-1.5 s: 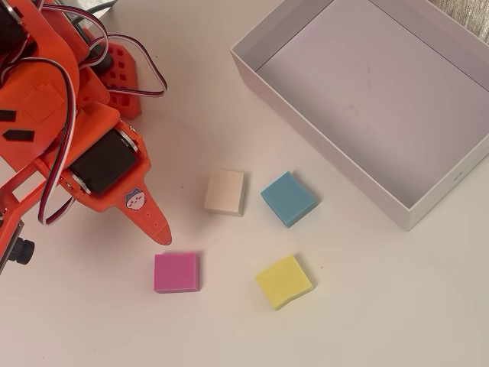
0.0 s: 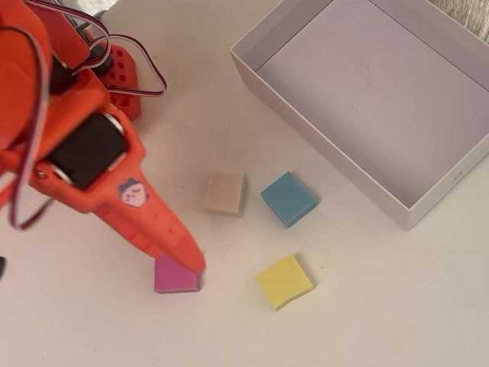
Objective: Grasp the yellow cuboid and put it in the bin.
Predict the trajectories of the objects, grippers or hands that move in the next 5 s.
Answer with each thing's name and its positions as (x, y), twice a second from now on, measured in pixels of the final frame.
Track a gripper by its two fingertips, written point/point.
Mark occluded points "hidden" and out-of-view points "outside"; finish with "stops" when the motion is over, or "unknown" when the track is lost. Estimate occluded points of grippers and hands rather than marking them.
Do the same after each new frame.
yellow cuboid: (284, 282) (284, 282) (284, 282) (284, 282) (284, 282) (284, 282) (284, 282) (284, 282) hidden hidden (336, 298)
gripper: (165, 255)/(198, 270) (149, 209)/(221, 223) (200, 246)/(281, 296) (231, 255)/(309, 304) (244, 256)/(315, 308) (256, 257)/(324, 313) (264, 252)/(331, 311) (262, 251)/(323, 315) (273, 259)/(294, 282) (277, 290)/(292, 307) (393, 148)/(419, 140)

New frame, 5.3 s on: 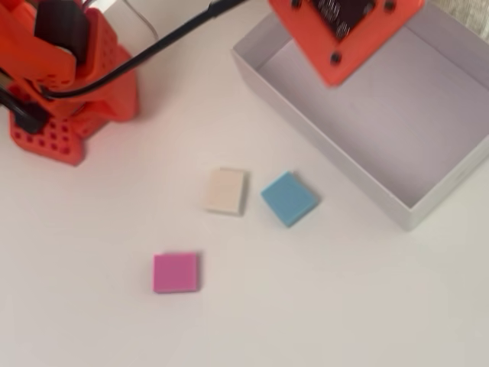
yellow cuboid: hidden (335, 29) hidden (364, 36) stops
gripper: outside (317, 38)/(336, 24) (376, 27)/outside (389, 83)/outside (199, 222)/(231, 227) (189, 214)/(191, 215) stops

